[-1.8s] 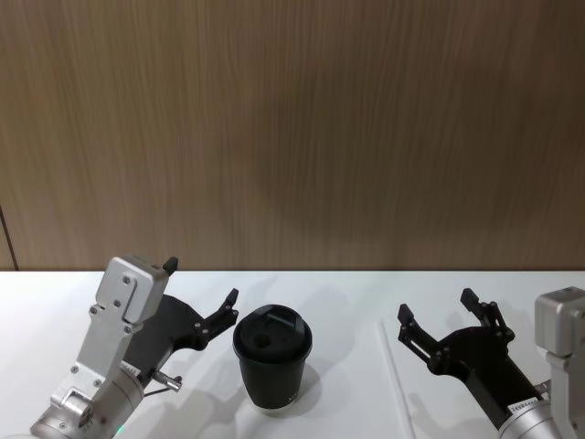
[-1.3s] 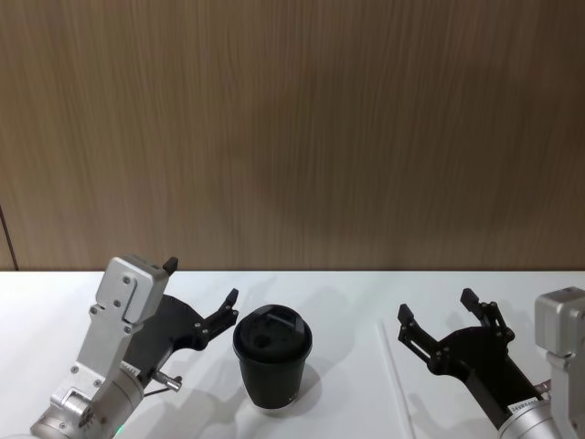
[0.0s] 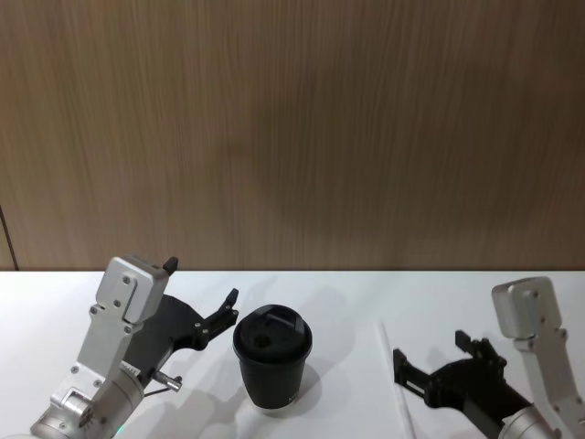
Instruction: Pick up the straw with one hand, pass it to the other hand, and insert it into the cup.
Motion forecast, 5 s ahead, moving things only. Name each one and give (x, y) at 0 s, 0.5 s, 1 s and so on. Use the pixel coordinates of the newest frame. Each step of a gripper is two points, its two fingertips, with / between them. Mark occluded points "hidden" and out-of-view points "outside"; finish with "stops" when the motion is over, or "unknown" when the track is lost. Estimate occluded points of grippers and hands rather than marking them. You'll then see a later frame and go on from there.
white straw: (396, 383) (396, 383) (396, 383) (396, 383) (396, 383) (396, 383) (394, 383) (390, 381) (392, 370) (407, 329) (418, 267)
robot's right gripper: (398, 352)/(458, 333) (394, 394)/(452, 370) (385, 404)/(441, 380) (380, 403)/(436, 381) (382, 403)/(437, 384) (387, 406)/(436, 390) (397, 409)/(420, 401) (406, 414)/(410, 413) (413, 406)/(415, 406) (428, 356)/(430, 355) (440, 297)/(443, 297)

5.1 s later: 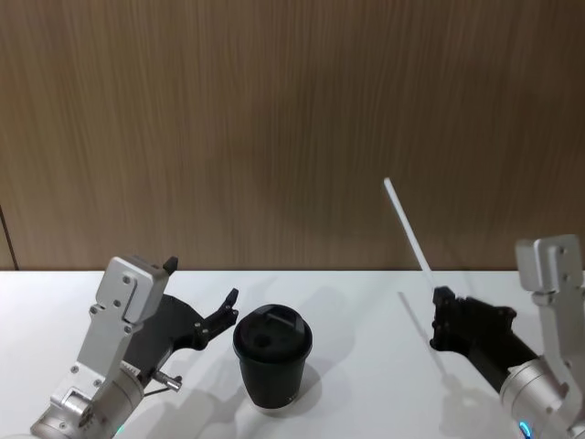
white straw: (420, 255) (407, 204) (377, 191) (338, 185) (299, 189) (281, 191) (270, 193) stops
robot's left gripper: (175, 259)/(233, 291) (175, 259)/(233, 291) (175, 259)/(233, 291) (175, 259)/(233, 291) (175, 259)/(233, 291) (175, 256)/(233, 287) (174, 243)/(233, 275) (167, 227)/(223, 260) (162, 211)/(214, 243) (174, 202)/(219, 226) (194, 194)/(232, 211)
robot's right gripper: (440, 288)/(442, 287) (427, 247)/(429, 247) (401, 231)/(403, 230) (359, 236)/(360, 235) (316, 245)/(317, 244) (303, 247)/(304, 247) (299, 249)/(300, 248) stops

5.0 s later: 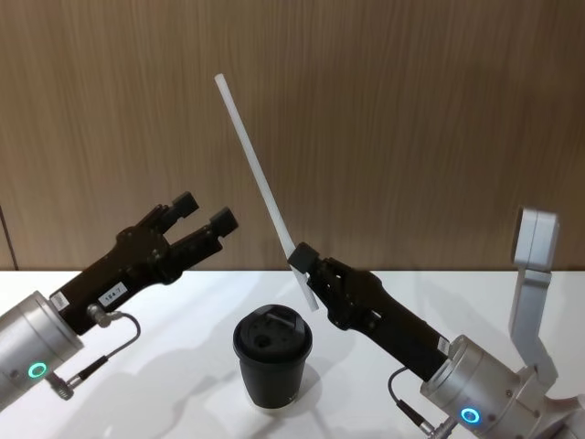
white straw: (268, 193) (268, 193) (268, 193) (268, 193) (268, 193) (268, 195) (269, 197) (270, 198) (263, 197) (256, 198) (247, 206)
robot's left gripper: (194, 194)/(232, 211) (214, 188)/(246, 203) (228, 177)/(257, 189) (238, 165)/(263, 174) (250, 159)/(272, 164) (255, 153)/(274, 154) (265, 151)/(277, 151) (266, 154)/(269, 154) (260, 156)/(261, 156) (259, 158)/(260, 159) (251, 168)/(252, 169)
robot's right gripper: (297, 249)/(298, 248) (297, 249)/(298, 248) (297, 249)/(298, 248) (297, 249)/(298, 248) (297, 249)/(298, 248) (297, 249)/(298, 248) (297, 249)/(298, 248) (297, 249)/(298, 248) (294, 248)/(298, 246) (283, 249)/(301, 240) (278, 254)/(308, 239)

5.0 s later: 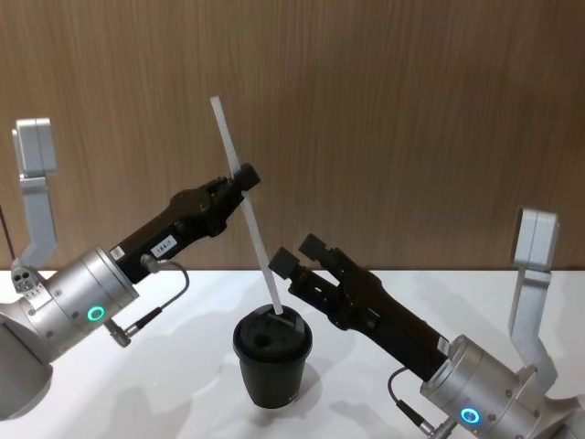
white straw: (247, 206) (259, 234) (263, 246) (260, 245) (258, 244) (257, 244) (255, 244) (254, 243) (255, 246) (255, 254) (258, 259)
robot's left gripper: (251, 168)/(252, 169) (265, 200)/(267, 201) (271, 215)/(273, 216) (267, 211)/(269, 213) (267, 212)/(269, 213) (267, 213)/(270, 214) (264, 213)/(266, 214) (263, 211)/(265, 212) (263, 213)/(266, 215) (262, 221)/(264, 222) (266, 225)/(268, 226)

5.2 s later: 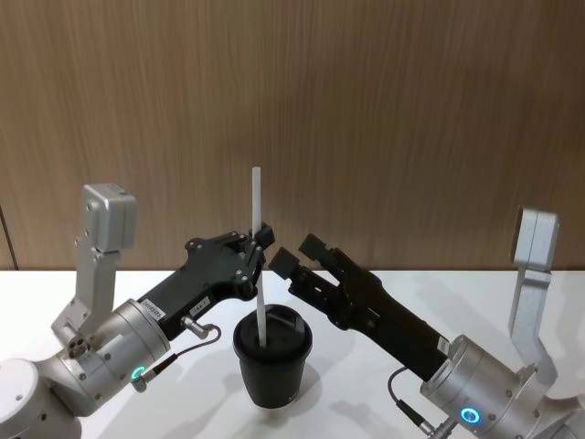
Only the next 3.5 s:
white straw: (259, 261) (251, 311) (252, 325) stops
robot's left gripper: (266, 227)/(268, 228) (258, 226)/(271, 234) (244, 219)/(280, 237) (226, 202)/(275, 230) (212, 207)/(263, 242) (206, 242)/(257, 281) (209, 267)/(258, 307) (208, 276)/(255, 315)
robot's right gripper: (278, 254)/(308, 239) (278, 254)/(308, 239) (278, 254)/(308, 239) (278, 254)/(308, 239) (289, 243)/(322, 222) (336, 238)/(376, 210) (356, 253)/(397, 221) (358, 255)/(400, 221)

